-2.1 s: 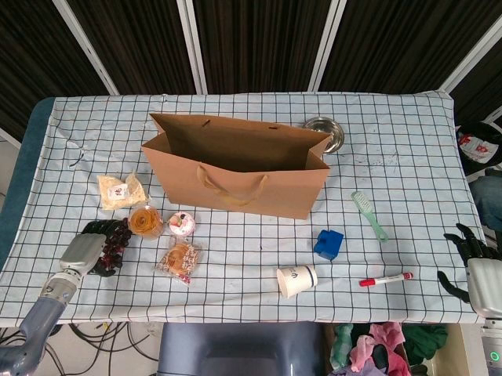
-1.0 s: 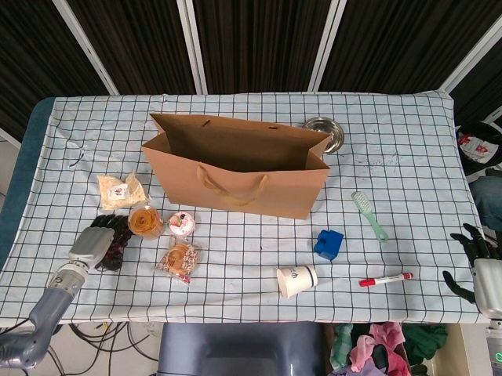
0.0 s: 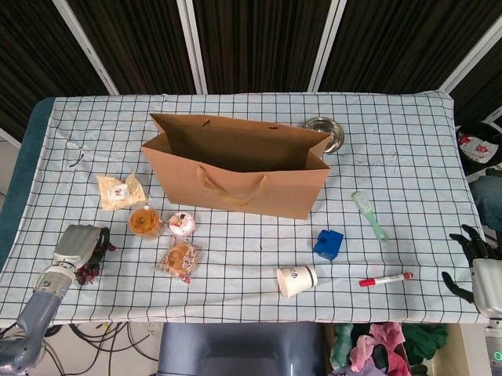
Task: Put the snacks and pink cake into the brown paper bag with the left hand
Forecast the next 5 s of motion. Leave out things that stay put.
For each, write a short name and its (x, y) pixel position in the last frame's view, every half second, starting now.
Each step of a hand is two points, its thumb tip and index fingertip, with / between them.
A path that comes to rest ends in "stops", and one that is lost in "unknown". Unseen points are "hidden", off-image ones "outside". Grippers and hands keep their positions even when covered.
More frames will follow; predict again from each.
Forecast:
bunch of dark red grapes: (92, 258) (89, 253) (87, 229) (95, 189) (117, 141) (161, 103) (179, 112) hidden hidden hidden hidden
left robot hand: (104, 245)/(107, 233) (100, 243)/(103, 231) (96, 221)/(98, 211) (105, 180)/(108, 169) (130, 131)/(133, 115) (173, 92)/(175, 70) (196, 110)/(199, 84) (199, 141)/(204, 82) (162, 160)/(166, 95) (103, 222)/(107, 167) (133, 248)/(147, 201)
right robot hand: (444, 273)/(449, 236) (445, 273)/(451, 235) (447, 272)/(454, 234) (450, 272)/(458, 234) (454, 272)/(462, 234) (459, 270)/(469, 233) (466, 270)/(477, 233) stops

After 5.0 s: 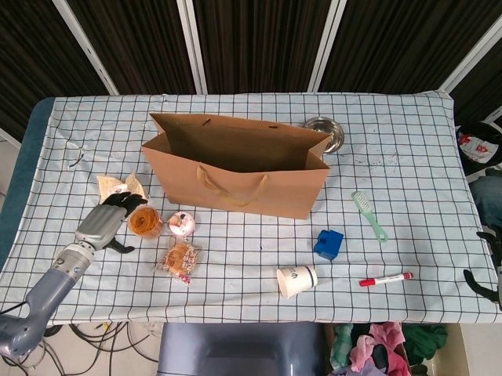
clear jar of orange snacks: (146, 222) (146, 222) (144, 222) (136, 213) (129, 188) (166, 146) (201, 140) (202, 152) hidden hidden hidden
left robot hand: (133, 248)/(147, 201) (146, 245)/(158, 202) (147, 238)/(157, 206) (142, 229)/(147, 196) (136, 210)/(137, 168) (173, 171)/(177, 124) (205, 160)/(212, 112) (181, 174)/(187, 112) (143, 219)/(148, 160) (149, 271)/(168, 224) (168, 283)/(194, 242)

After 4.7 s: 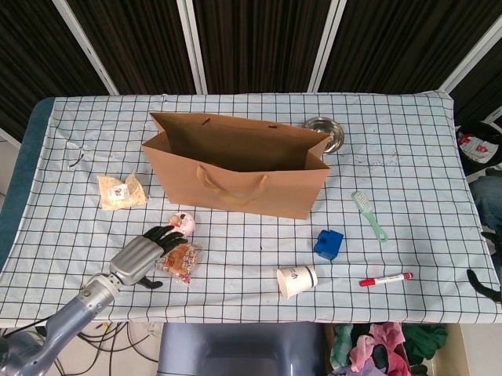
bun in printed wrapper: (180, 260) (180, 260) (180, 259) (175, 255) (149, 233) (152, 182) (202, 152) (238, 157) hidden hidden hidden
left robot hand: (162, 284)/(187, 240) (173, 282)/(198, 243) (176, 277)/(199, 243) (172, 269)/(192, 240) (145, 251)/(164, 216) (149, 205)/(167, 164) (201, 172)/(216, 132) (227, 160)/(241, 107) (194, 174)/(206, 108) (144, 219)/(153, 160) (140, 247)/(150, 196)

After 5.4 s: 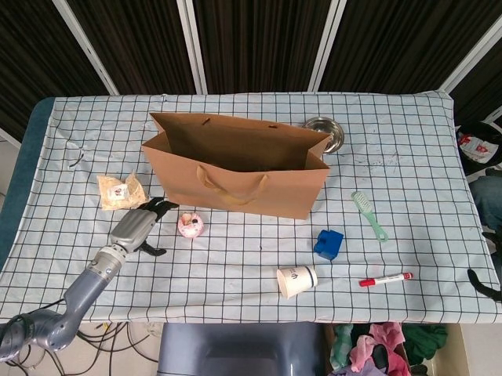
pink cake: (191, 225) (191, 225) (191, 225) (190, 228) (189, 229) (188, 227) (189, 211) (220, 157) (236, 156) (237, 175) (238, 175)
left robot hand: (166, 251)/(178, 205) (182, 249)/(195, 206) (187, 249)/(201, 208) (186, 245)/(199, 209) (186, 243)/(198, 212) (184, 242)/(197, 212) (183, 229)/(198, 193) (213, 179)/(229, 136) (226, 166)/(240, 118) (193, 171)/(199, 111) (130, 188)/(127, 128)
right robot hand: (470, 270)/(482, 233) (472, 270)/(485, 233) (475, 270)/(487, 233) (476, 270)/(489, 233) (476, 270)/(490, 233) (477, 270)/(491, 233) (477, 270)/(491, 234) (474, 271)/(487, 234) (479, 270)/(492, 233) stops

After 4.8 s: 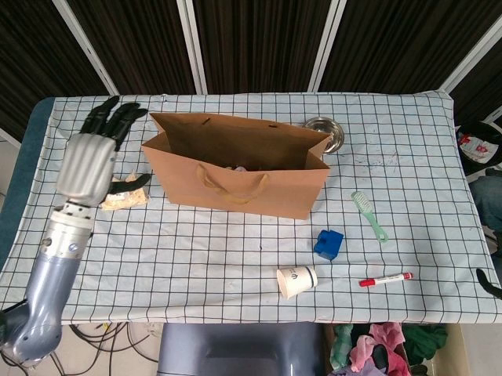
pale yellow snack packet: (122, 192) (122, 192) (122, 192) (124, 192) (125, 191) (123, 191) (116, 188) (107, 175) (121, 164) (199, 128) (222, 136)
left robot hand: (149, 175)/(147, 111) (101, 207)/(96, 153) (121, 207)/(118, 161) (130, 213)/(129, 170) (132, 205)/(131, 168) (128, 201)/(126, 174) (120, 193)/(119, 171) (110, 184)/(107, 155) (121, 184)/(117, 139) (198, 144)/(202, 99) (220, 145)/(229, 106)
right robot hand: (478, 270)/(492, 233) (478, 270)/(492, 233) (479, 270)/(493, 233) (479, 270)/(493, 233) (485, 270)/(498, 233) (486, 270)/(500, 233) (486, 270)/(500, 233) (485, 270)/(498, 233) (484, 270)/(497, 233) (484, 271)/(497, 233) (489, 269)/(500, 233)
human hand: outside outside outside outside outside outside (491, 357)/(488, 345) (424, 341)/(408, 330) outside outside outside

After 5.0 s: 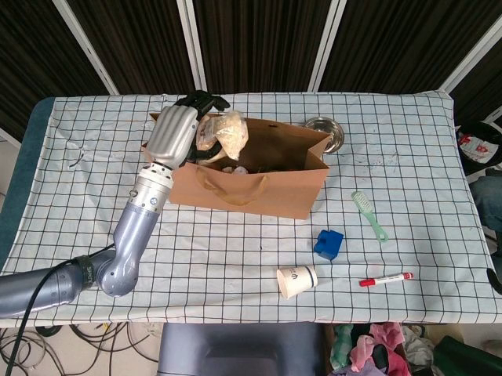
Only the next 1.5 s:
left robot hand: (220, 145)/(229, 106) (212, 159)/(213, 86) (106, 222)/(95, 159) (65, 274)/(56, 217)
right robot hand: (489, 269)/(500, 233) (486, 269)/(500, 233) (475, 270)/(488, 233) (466, 272)/(478, 233)

